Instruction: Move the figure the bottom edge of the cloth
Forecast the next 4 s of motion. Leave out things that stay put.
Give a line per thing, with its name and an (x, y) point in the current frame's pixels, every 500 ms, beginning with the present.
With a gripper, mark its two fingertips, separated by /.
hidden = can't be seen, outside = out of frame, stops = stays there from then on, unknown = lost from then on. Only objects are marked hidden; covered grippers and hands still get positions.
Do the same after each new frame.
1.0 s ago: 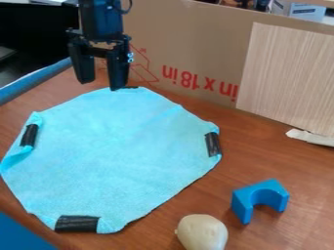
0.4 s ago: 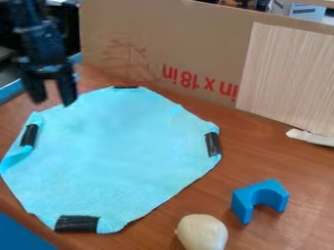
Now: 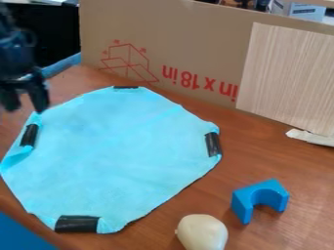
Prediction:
white and orange plush figure: hidden hidden hidden hidden hidden (1, 129) (16, 137) (50, 166) (80, 178)
black robot gripper: (11, 110)/(41, 112) outside outside outside outside outside outside (33, 161)/(56, 170) (63, 172)/(89, 183)

